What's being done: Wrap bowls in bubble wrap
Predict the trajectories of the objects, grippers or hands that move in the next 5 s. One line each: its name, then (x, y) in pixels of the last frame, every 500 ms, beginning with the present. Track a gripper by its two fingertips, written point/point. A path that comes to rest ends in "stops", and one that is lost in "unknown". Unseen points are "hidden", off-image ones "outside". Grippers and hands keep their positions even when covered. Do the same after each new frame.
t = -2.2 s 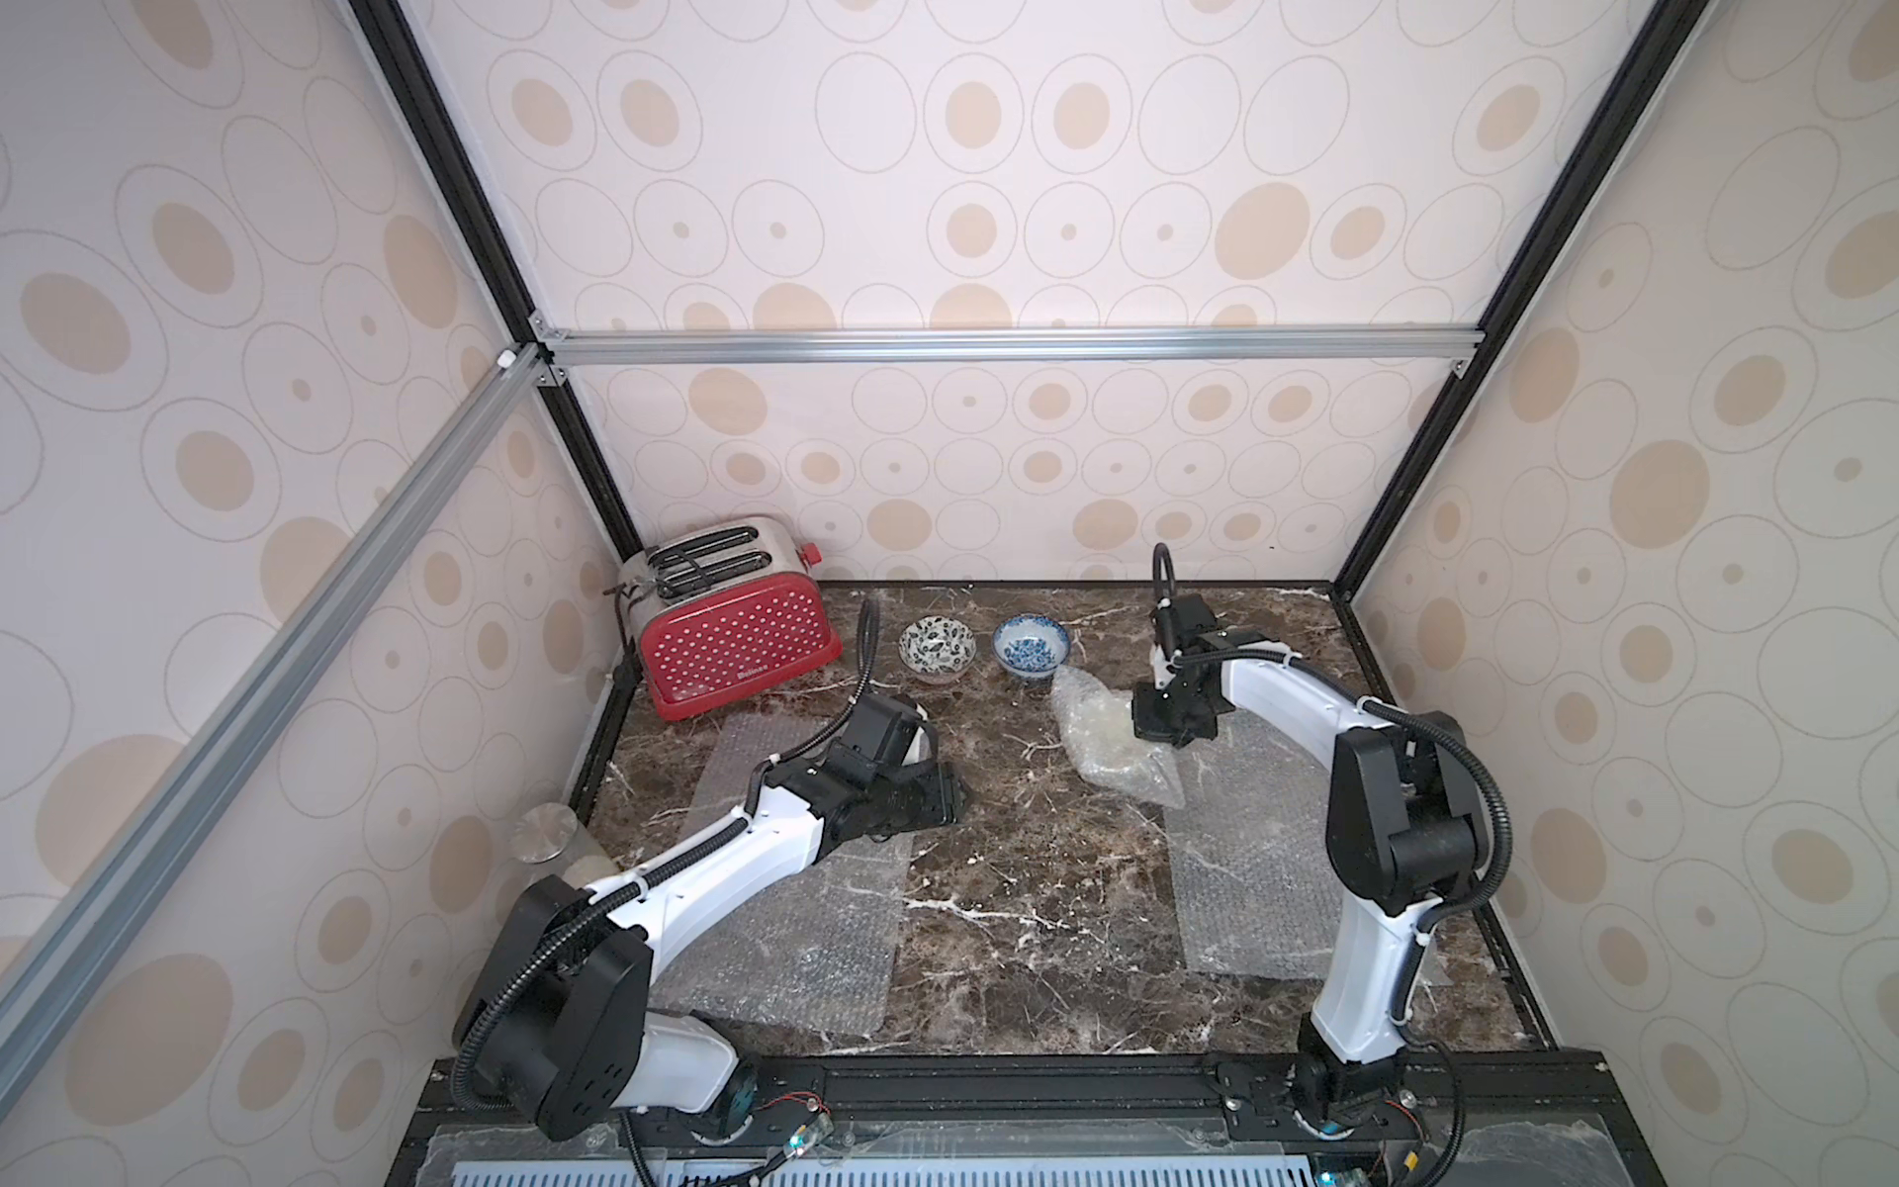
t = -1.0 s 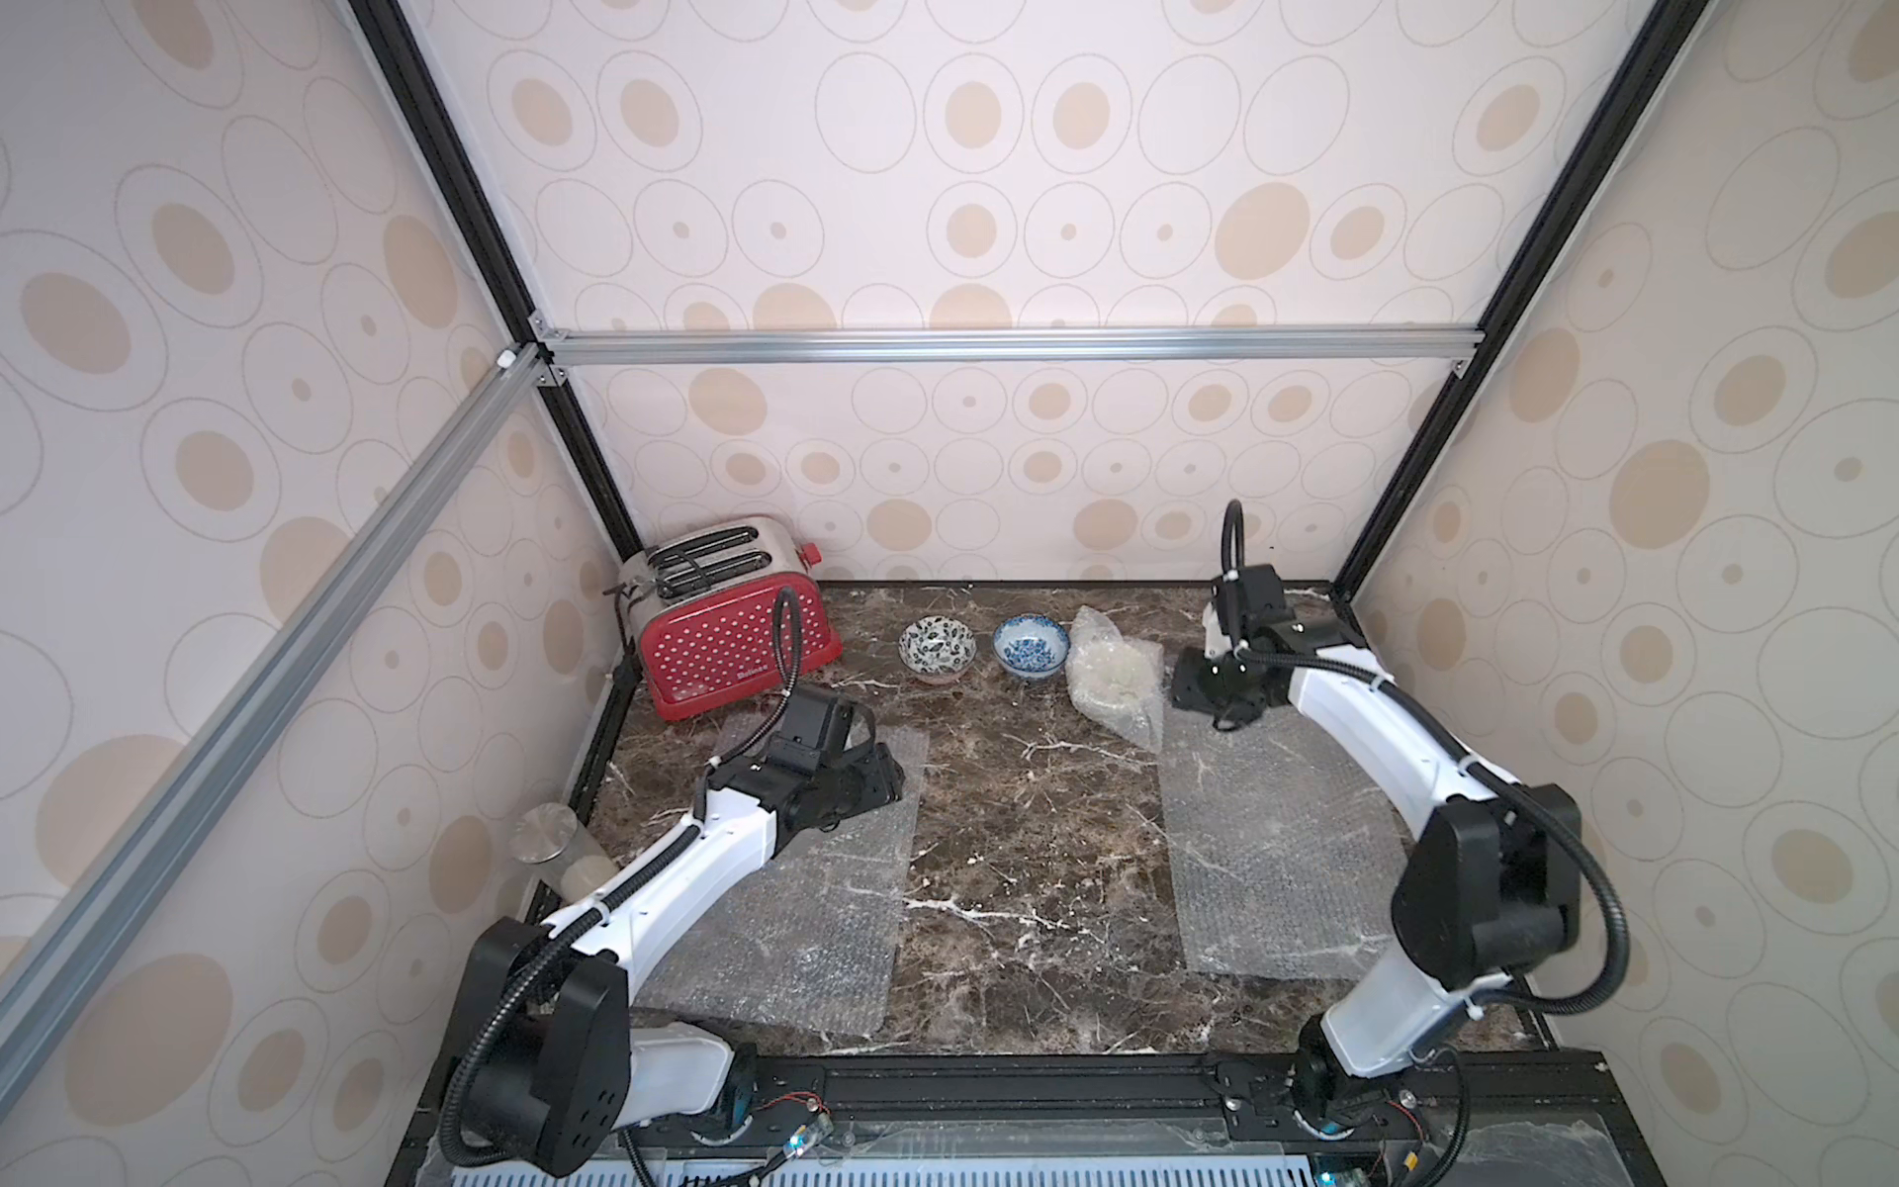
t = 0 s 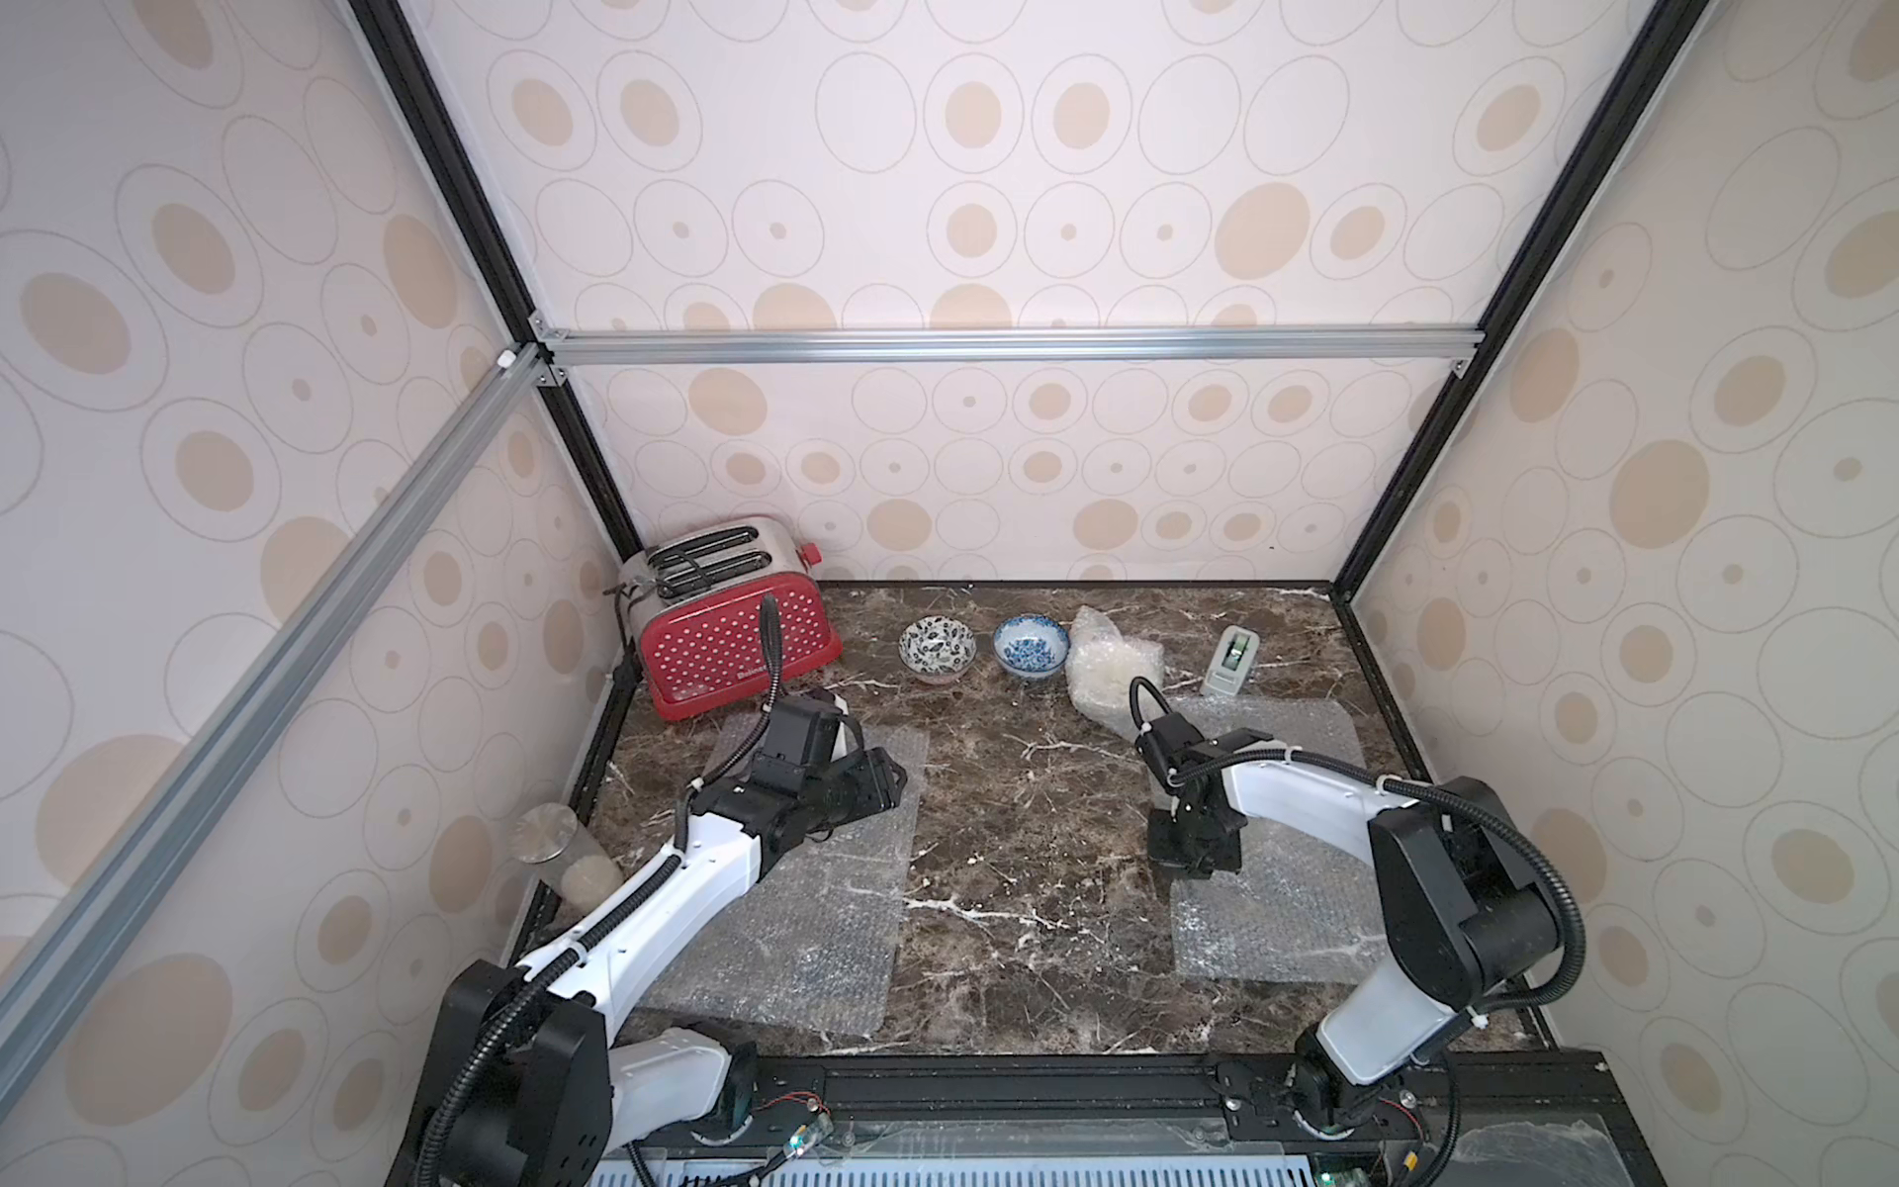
clear bubble wrap sheet: (1276, 843) (1205, 896) (1053, 881) stops
right gripper: (1160, 872)/(1154, 861) (1080, 893)/(1074, 881) (938, 890)/(932, 878) (955, 887)/(946, 872) (1030, 709)/(1021, 688) (1030, 665)/(1024, 644) (1039, 668)/(1030, 650) (1039, 665)/(1032, 650) (1047, 649)/(1042, 635) (1054, 633)/(1051, 620) (1070, 682)/(1067, 670)

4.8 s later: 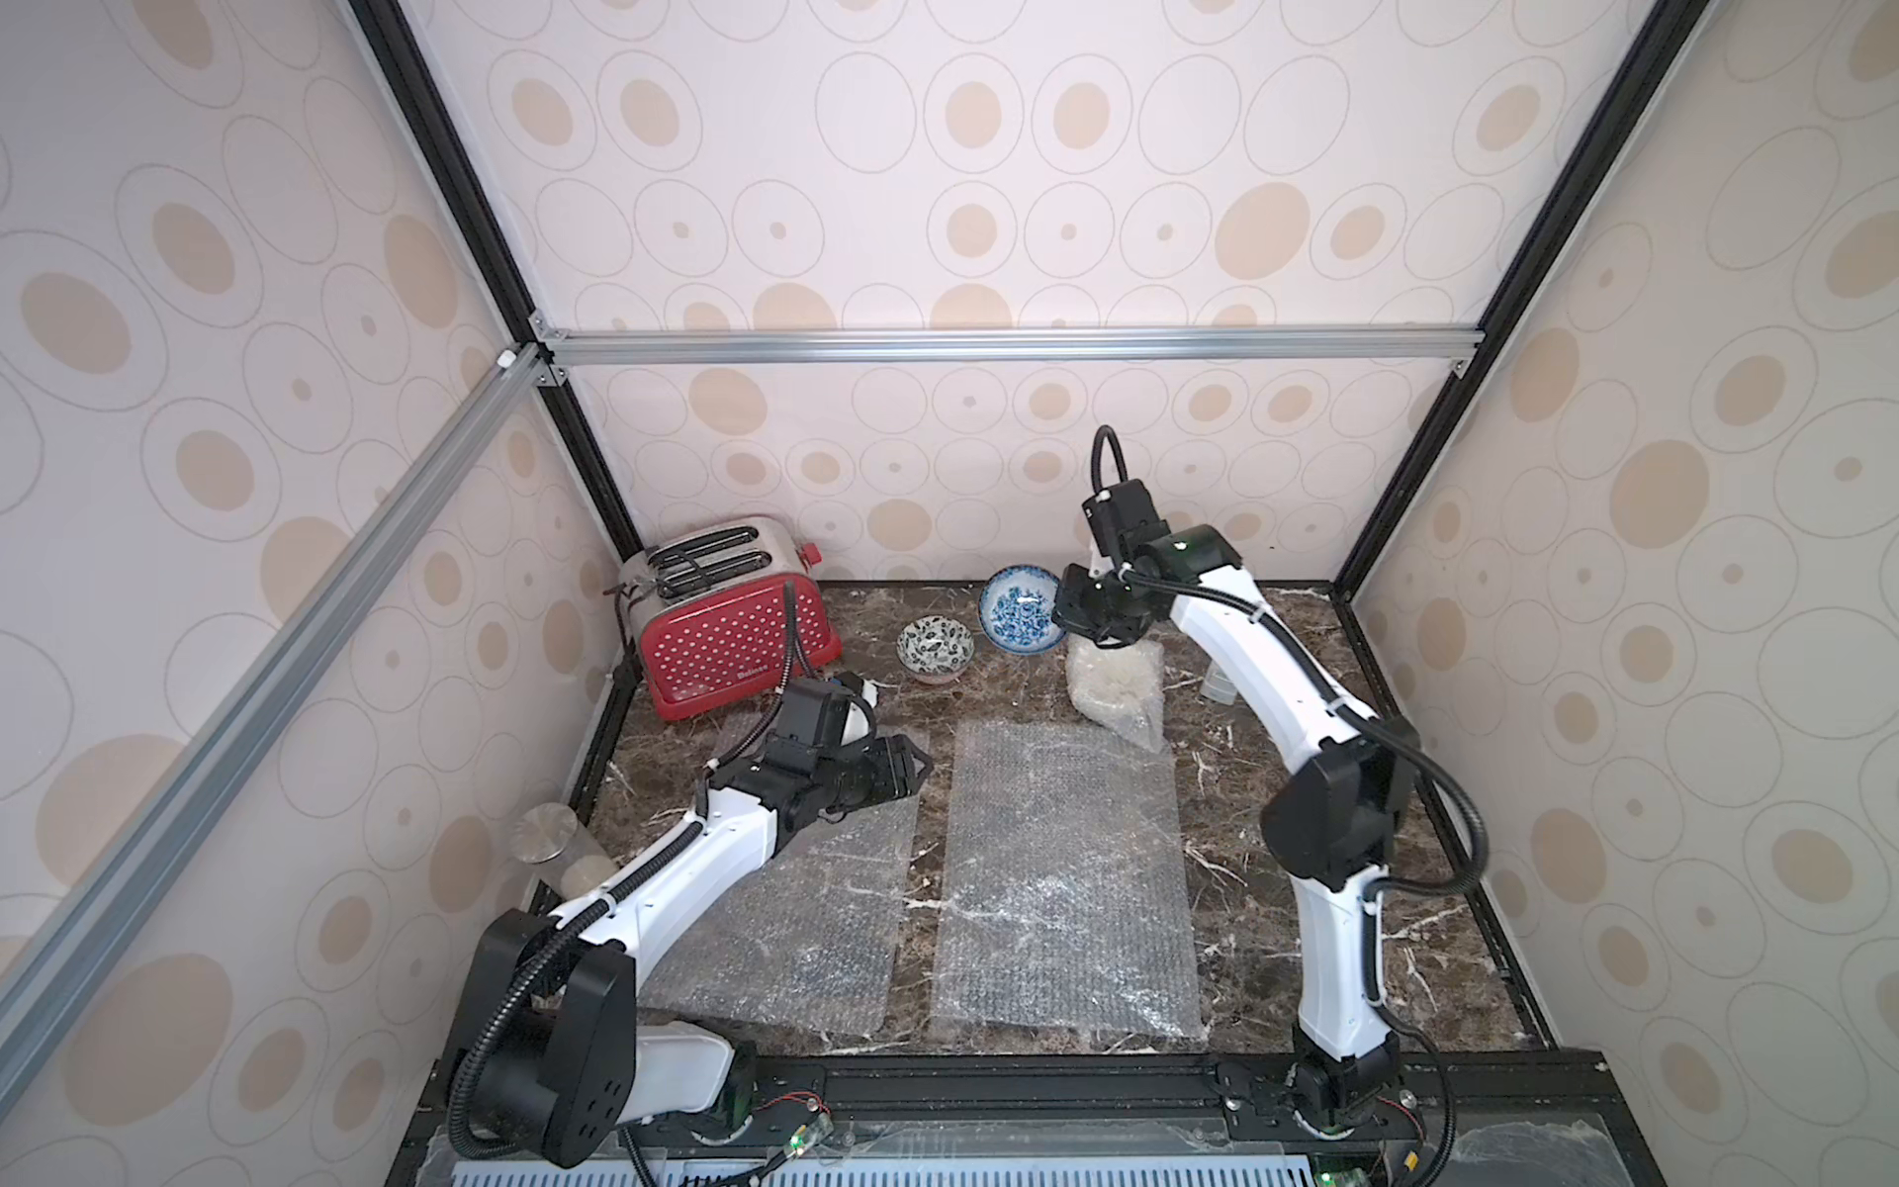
blue and white bowl: (1024, 608) (1047, 761) (1056, 822) stops
left gripper: (923, 780)/(932, 763) (925, 776)/(932, 758) (947, 776)/(953, 755) (967, 781)/(973, 758) (976, 786)/(982, 766) (981, 789)/(987, 771) (989, 796)/(998, 779) (991, 798)/(998, 780) (1017, 805)/(1025, 785) (1024, 819)/(1032, 799) (1024, 833)/(1032, 815)
right gripper: (1059, 623)/(1056, 611) (1087, 769)/(1082, 758) (1141, 801)/(1131, 788) (1171, 773)/(1161, 759) (1175, 757)/(1166, 742) (1177, 774)/(1171, 764) (1128, 766)/(1122, 757) (1066, 808)/(1060, 799) (1051, 845)/(1045, 836) (1065, 831)/(1058, 822) (1083, 806)/(1075, 795)

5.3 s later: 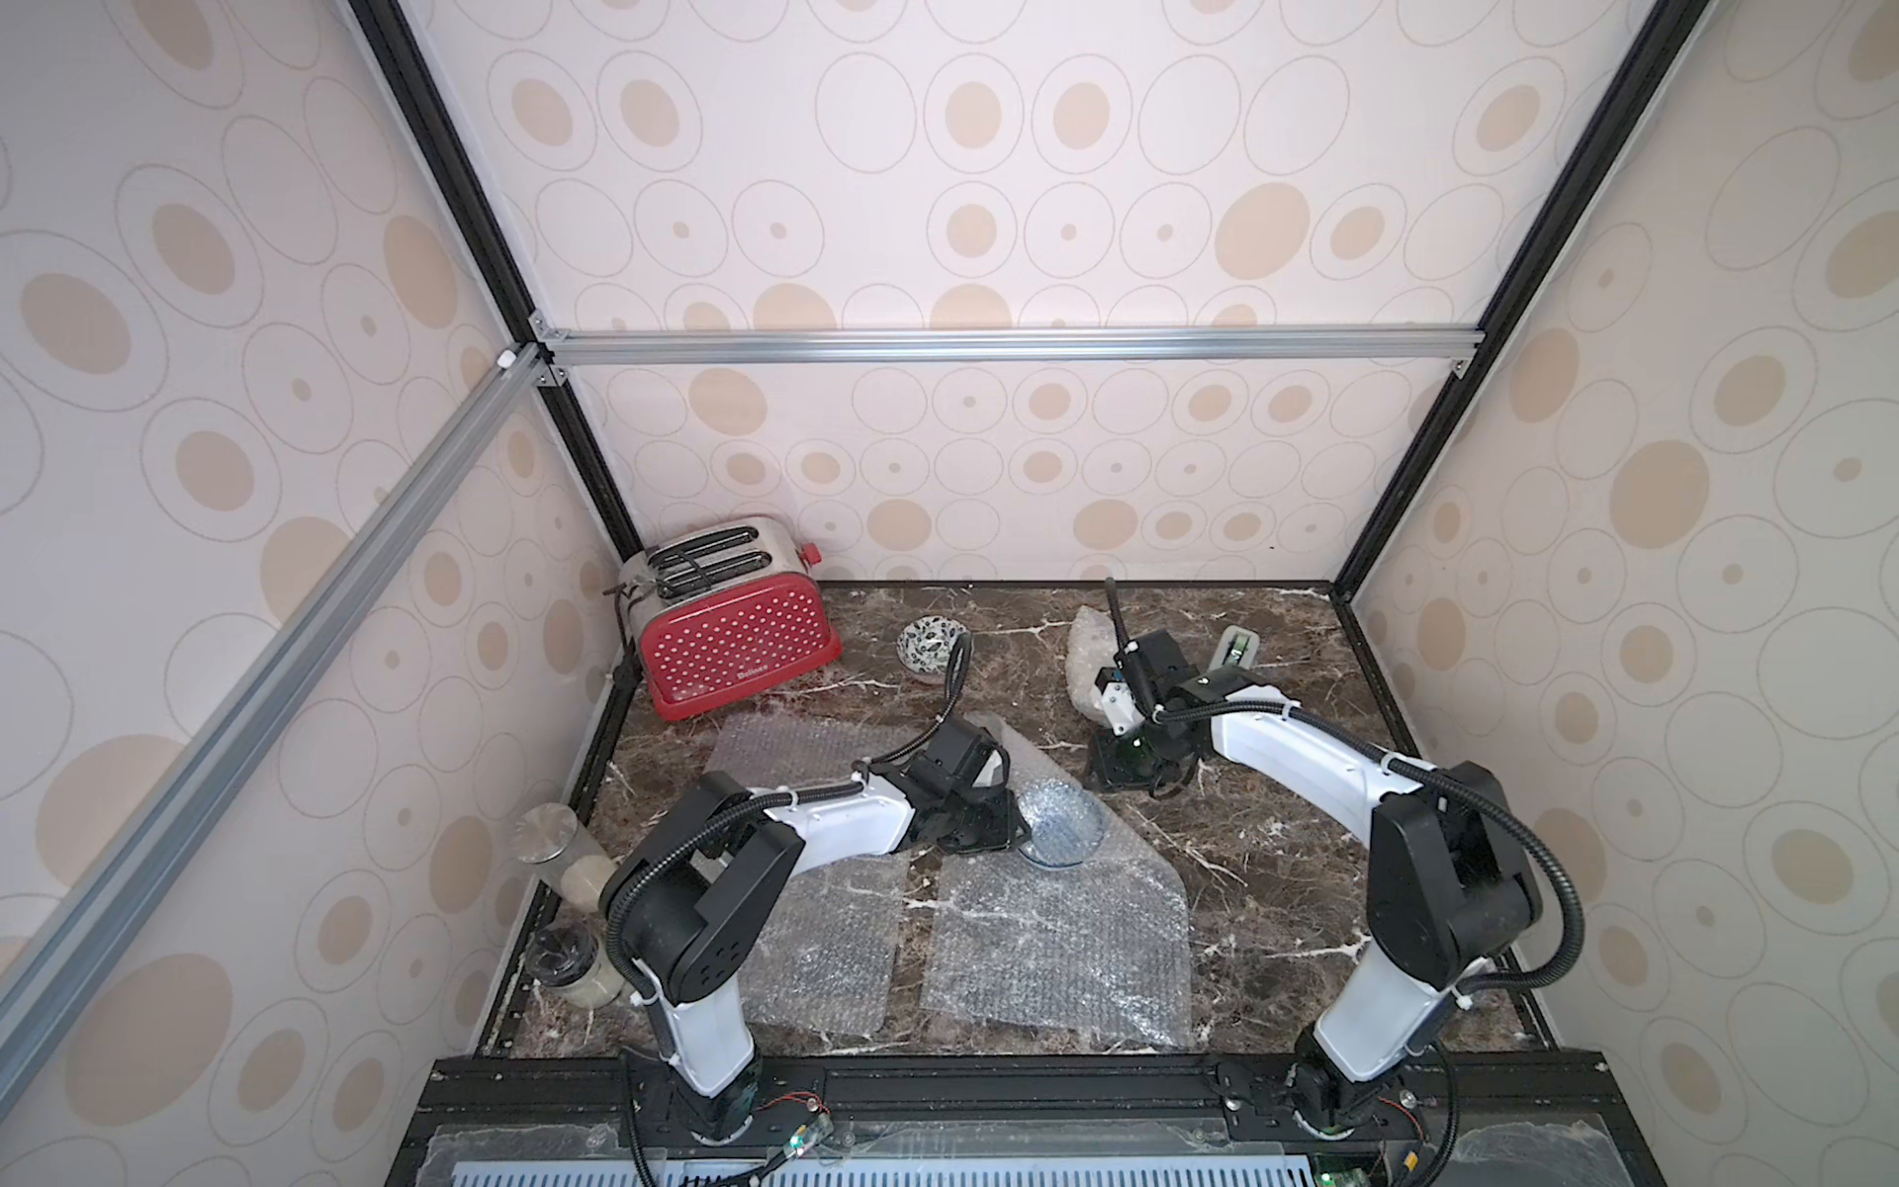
clear bubble wrap sheet: (1053, 896) (1053, 896) (1035, 899) (1044, 891) (1058, 881) (1065, 874) (1065, 872) (1066, 872) (1075, 865) (1091, 839) (1093, 835)
blue and white bowl: (1056, 822) (1059, 822) (1046, 817) (1059, 809) (1077, 800) stops
left gripper: (1024, 843)/(1032, 825) (1024, 840)/(1032, 822) (1016, 819)/(1025, 801) (983, 835)/(995, 816) (946, 858)/(961, 837) (926, 889)/(945, 869) (927, 920)/(948, 903) (933, 914)/(950, 900) (952, 862)/(958, 853) (1018, 780)/(1024, 771) (1071, 772)/(1077, 763)

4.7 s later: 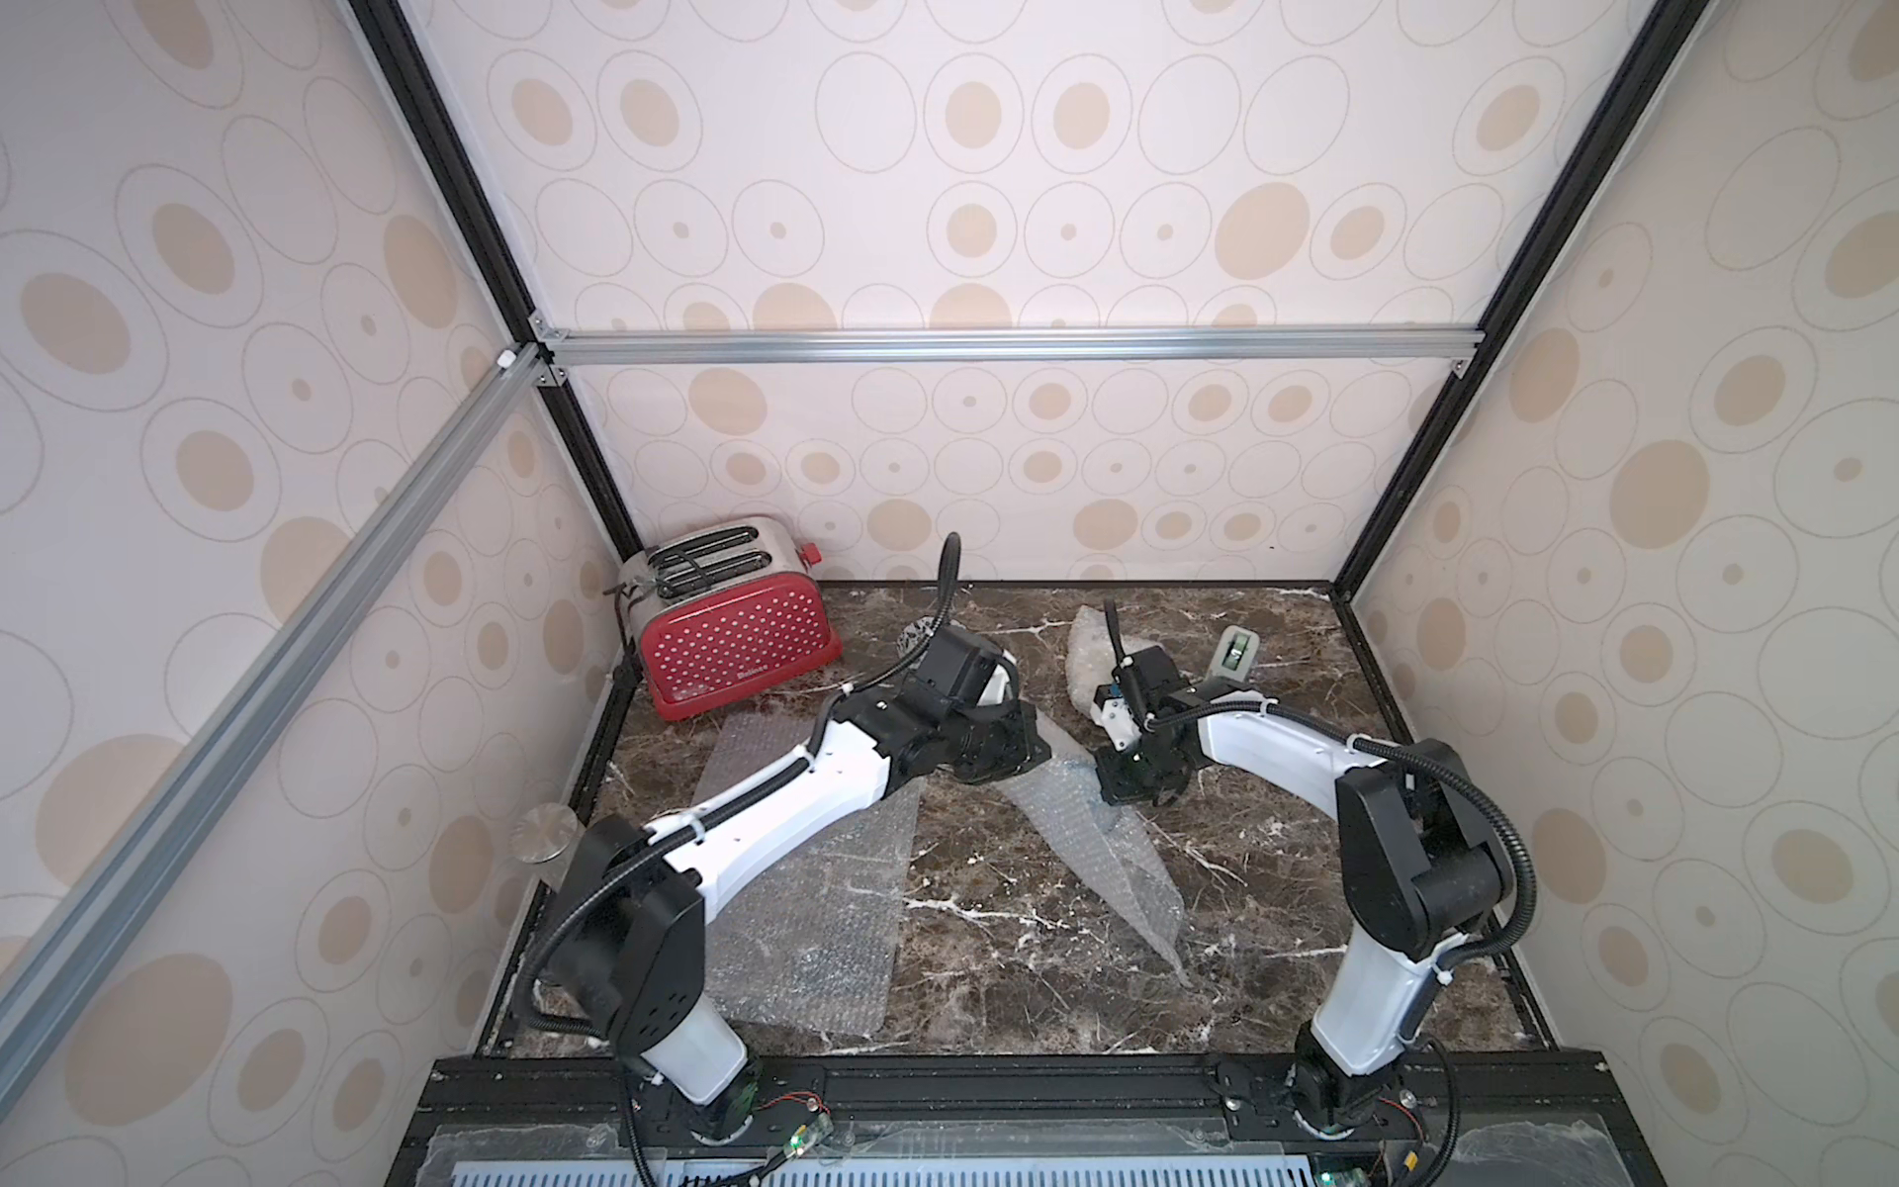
left gripper: (1041, 760)/(1047, 751) (1086, 777)/(1092, 769) (1089, 775)/(1095, 766) (1087, 783)/(1093, 774) (1086, 786)/(1092, 777) (1084, 786)/(1090, 777) (1078, 783)/(1086, 770) (1052, 787)/(1062, 767) (1037, 814)/(1047, 790) (1049, 824)/(1057, 803) (1060, 825)/(1066, 809)
right gripper: (1107, 804)/(1101, 792) (1110, 807)/(1104, 795) (1110, 813)/(1104, 801) (1112, 804)/(1104, 790) (1129, 789)/(1120, 772) (1114, 809)/(1104, 793) (1098, 829)/(1088, 816) (1085, 838)/(1077, 825) (1071, 846)/(1062, 831) (1076, 846)/(1067, 831) (1136, 827)/(1125, 810)

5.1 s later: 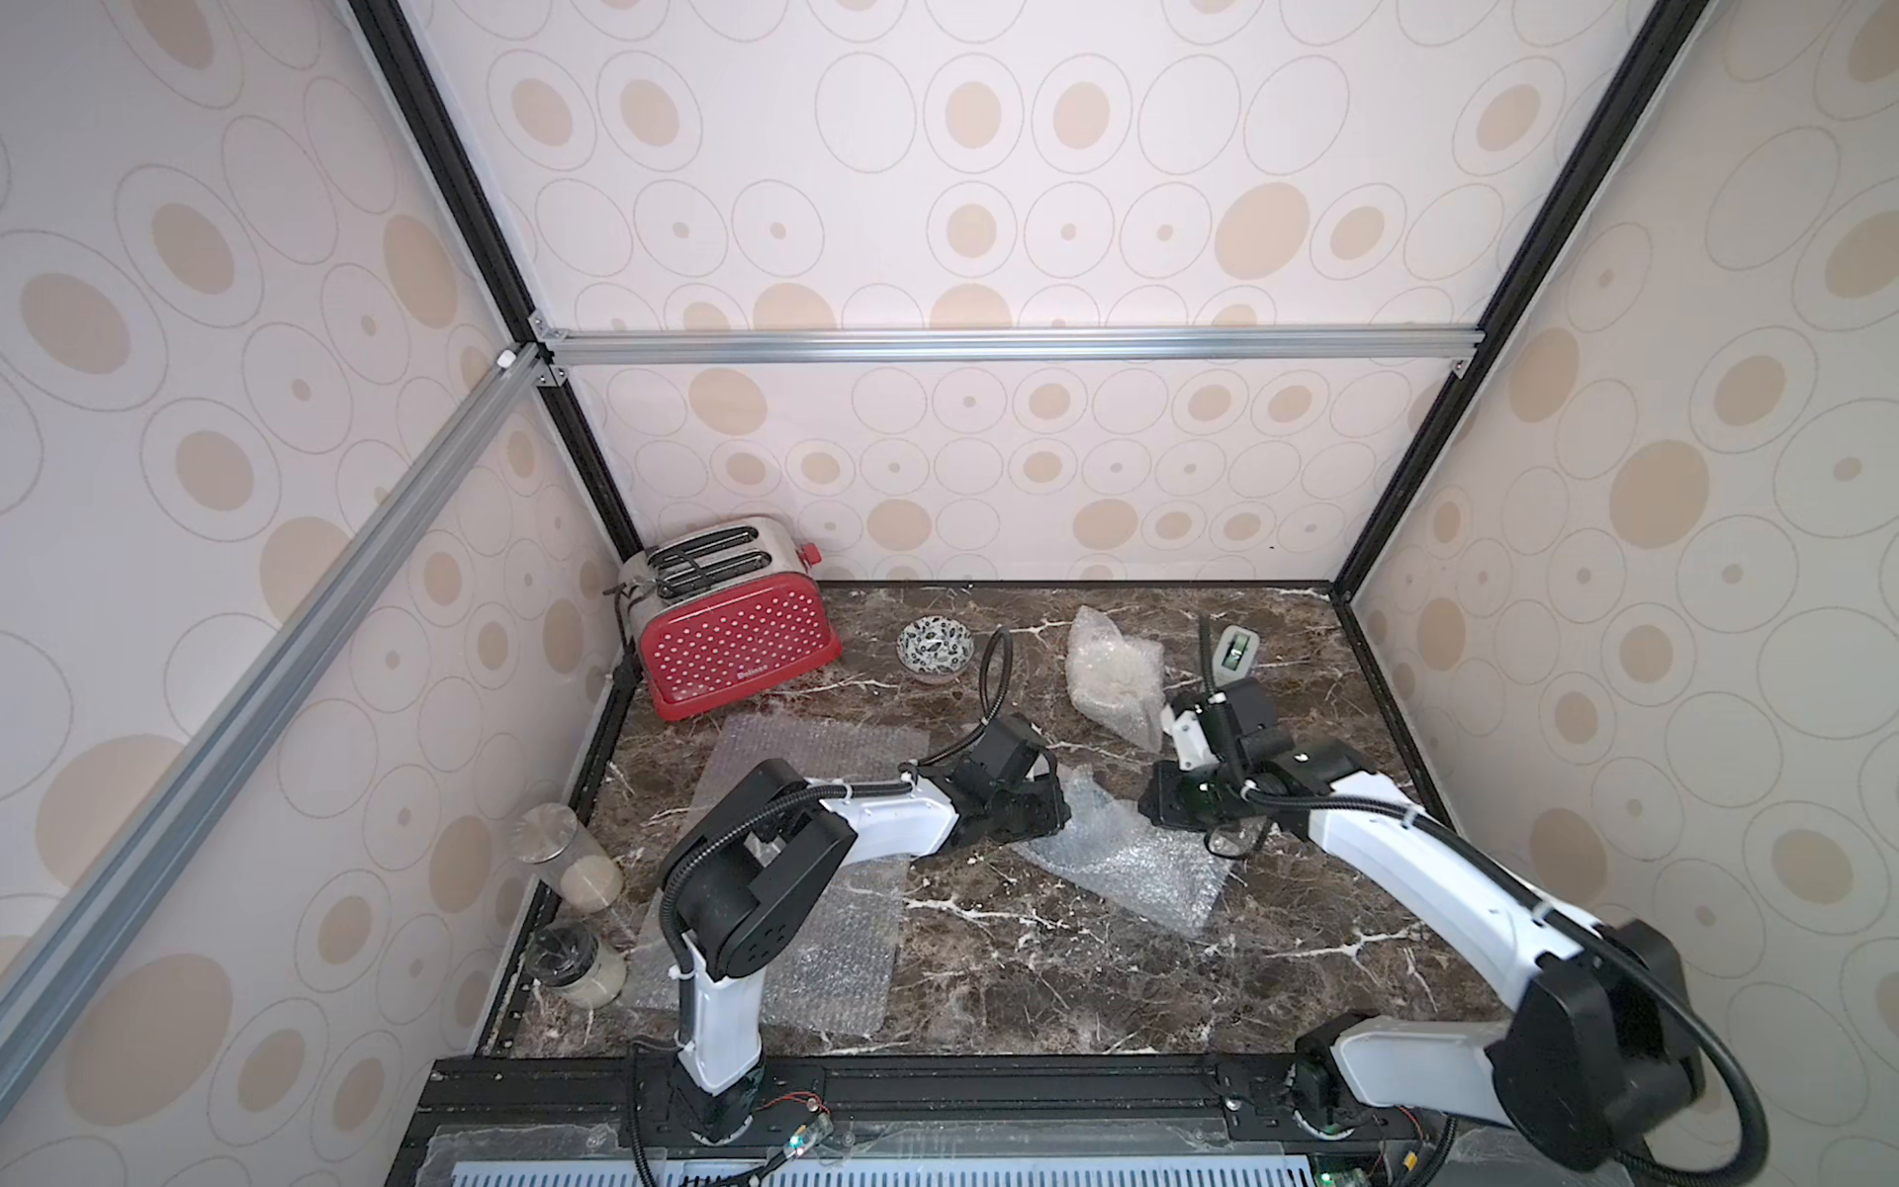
clear bubble wrap sheet: (1122, 849) (1122, 844) (1120, 843) (1119, 843) (1117, 839) (1107, 822) (1095, 810) stops
right gripper: (1151, 822)/(1139, 804) (1194, 871)/(1180, 851) (1203, 876)/(1189, 855) (1204, 877)/(1187, 851) (1201, 867)/(1186, 846) (1172, 816)/(1166, 804) (1104, 789)/(1098, 780) (1089, 795)/(1083, 783) (1084, 810)/(1078, 798) (1080, 825)/(1074, 813) (1076, 832)/(1070, 821)

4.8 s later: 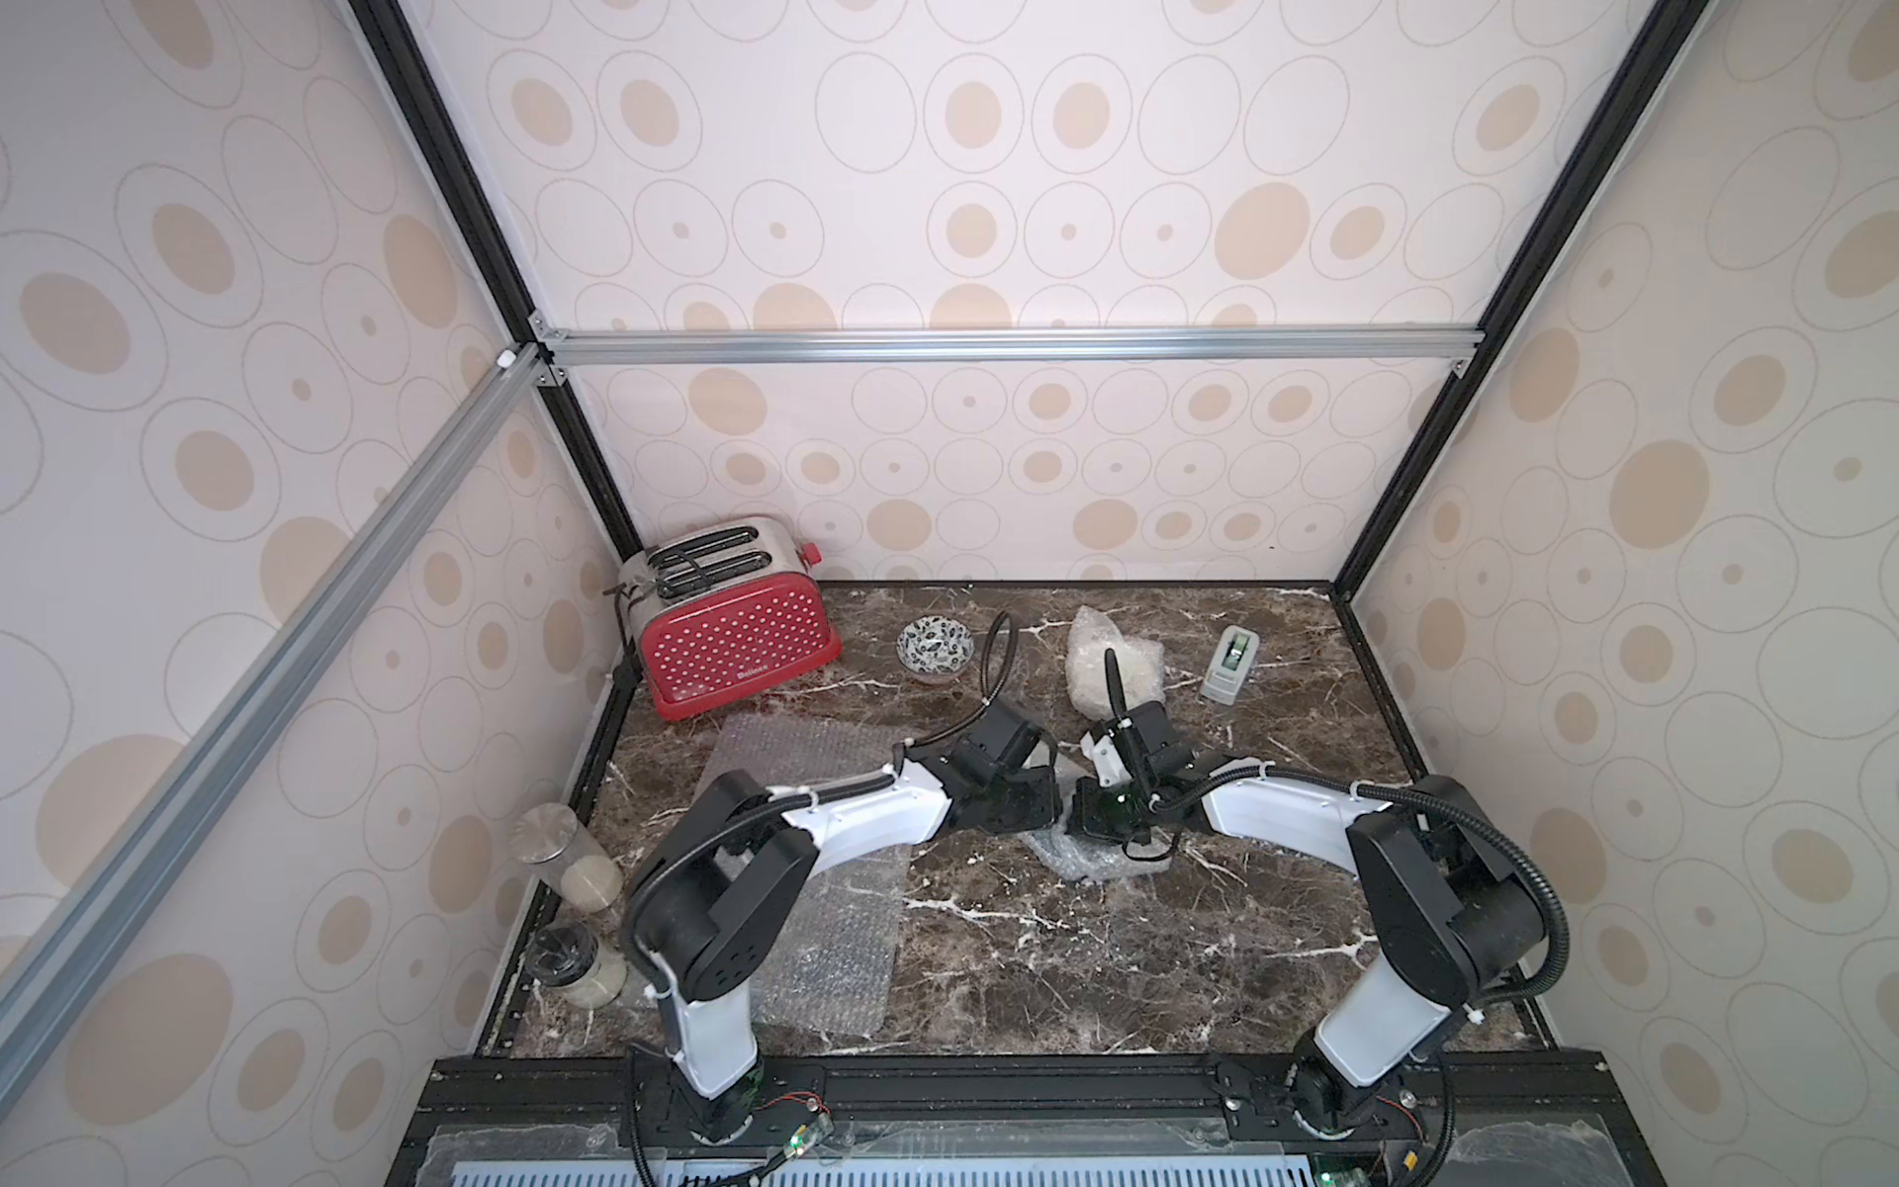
left gripper: (1053, 822)/(1059, 804) (1055, 828)/(1061, 810) (1052, 835)/(1058, 817) (1054, 832)/(1060, 814) (1036, 817)/(1043, 797) (1002, 796)/(1014, 773) (996, 773)/(1012, 747) (996, 738)/(1013, 709) (998, 728)/(1011, 703) (994, 725)/(1004, 709) (1013, 725)/(1019, 713)

